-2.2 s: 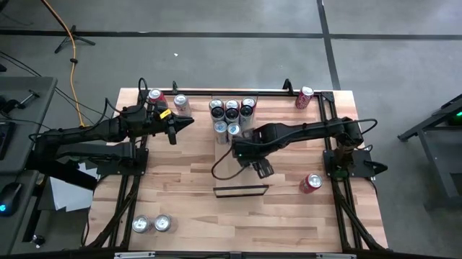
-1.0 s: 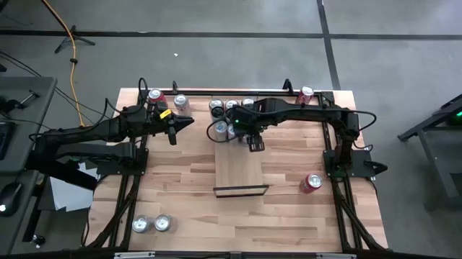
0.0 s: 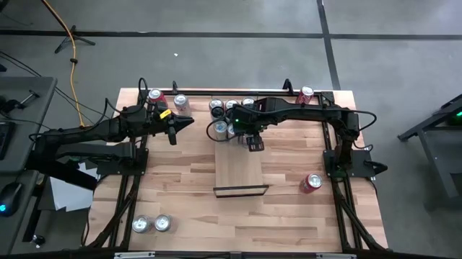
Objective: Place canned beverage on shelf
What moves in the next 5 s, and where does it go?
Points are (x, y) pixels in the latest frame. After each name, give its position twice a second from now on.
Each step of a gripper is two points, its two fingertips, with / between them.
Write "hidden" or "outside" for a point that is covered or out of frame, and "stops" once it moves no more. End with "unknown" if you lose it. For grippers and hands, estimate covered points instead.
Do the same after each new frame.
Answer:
robot's right gripper: (248, 140)/(246, 127) (251, 141)/(248, 125) (249, 130)/(248, 112) (258, 143)/(260, 126) (247, 142)/(253, 127) (246, 138)/(250, 121) (245, 137)/(249, 121) (244, 138)/(248, 126) (245, 133)/(251, 124) stops

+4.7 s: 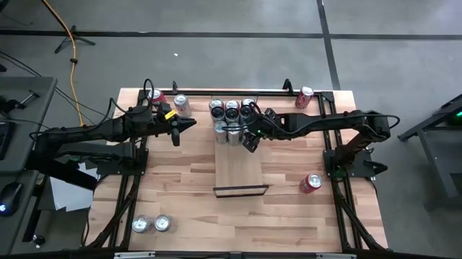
robot's right gripper: (245, 133)/(251, 124) (245, 133)/(251, 124) (243, 134)/(252, 122) (248, 130)/(257, 116) (261, 139)/(267, 131) (261, 132)/(261, 132) (255, 133)/(255, 133) (252, 135)/(252, 135) (246, 145)/(246, 145) (233, 144)/(233, 144) (234, 136)/(234, 136)

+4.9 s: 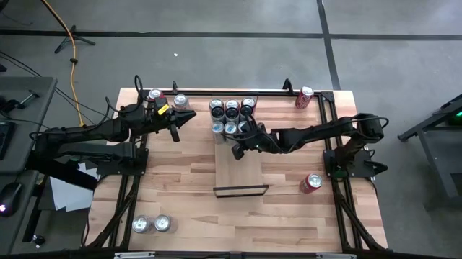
silver soda can with red lettering: (183, 106) (183, 106) (183, 106) (183, 106) (183, 106) (183, 106) (183, 106) (183, 105) (184, 103) (185, 102) (199, 134)
robot's left gripper: (195, 112)/(195, 112) (195, 126)/(195, 126) (194, 130)/(194, 130) (194, 129)/(194, 129) (183, 92)/(191, 99) (171, 85)/(186, 92) (175, 96)/(190, 101) (176, 104)/(190, 108) (178, 105)/(187, 107) (173, 98)/(180, 102) (193, 132)/(195, 142)
robot's right gripper: (234, 137)/(234, 137) (236, 146)/(236, 146) (264, 133)/(264, 133) stops

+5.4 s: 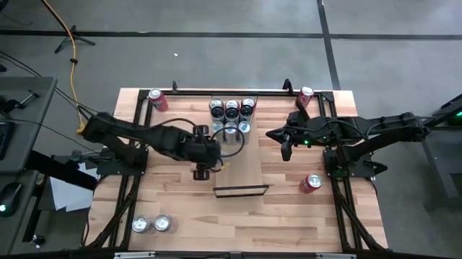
silver soda can with red lettering: (213, 153) (216, 153) (219, 151) (221, 152) (221, 152) (221, 152) (221, 152) (221, 152) (221, 151) (222, 148) (222, 147)
robot's left gripper: (213, 147)/(213, 159) (211, 148)/(212, 158) (215, 147)/(216, 156) (218, 146)/(219, 157) (218, 142)/(219, 156) (220, 137)/(221, 155) (217, 152)/(219, 171) (220, 159)/(222, 166) (217, 166)/(217, 166) (220, 160)/(220, 160) (220, 155)/(220, 155)

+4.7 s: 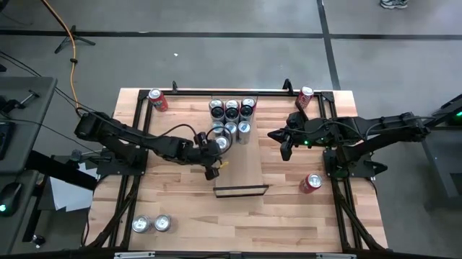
silver soda can with red lettering: (165, 224) (165, 224) (165, 224) (165, 224) (165, 224) (165, 224) (165, 224) hidden hidden hidden (187, 198)
robot's left gripper: (220, 156)/(220, 156) (220, 158)/(220, 158) (202, 129)/(202, 129) (194, 147)/(195, 152) (188, 164)/(181, 180) (175, 184)/(170, 203) (163, 212)/(160, 231) (166, 212)/(164, 231) (166, 211)/(164, 229) (165, 213)/(163, 226) (182, 170)/(181, 184)
robot's right gripper: (268, 134)/(268, 134) (267, 134)/(267, 134) (265, 131)/(265, 131) (265, 131)/(265, 131) (267, 125)/(267, 125) (270, 123)/(270, 123) (273, 126)/(273, 126) stops

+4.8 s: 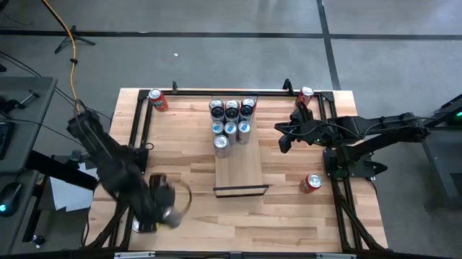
silver soda can with red lettering: (170, 217) (213, 169) (232, 153) (234, 158) (234, 162) (234, 166) stops
robot's left gripper: (168, 202)/(166, 215) (206, 139)/(207, 153) (232, 149)/(232, 161) (234, 157)/(234, 169) (235, 158)/(235, 169) (236, 157)/(235, 170) (237, 153)/(235, 170) (226, 140)/(229, 159) (190, 131)/(199, 148) (188, 148)/(193, 166) (190, 142)/(196, 159)
robot's right gripper: (275, 125)/(275, 125) (276, 123)/(276, 123) (275, 128)/(275, 128) (277, 129)/(277, 129) (276, 129)/(276, 129) (276, 129)/(276, 129) (276, 129)/(276, 129) (269, 133)/(269, 133) (245, 144)/(245, 144) (235, 157)/(235, 155) (237, 179)/(231, 159)

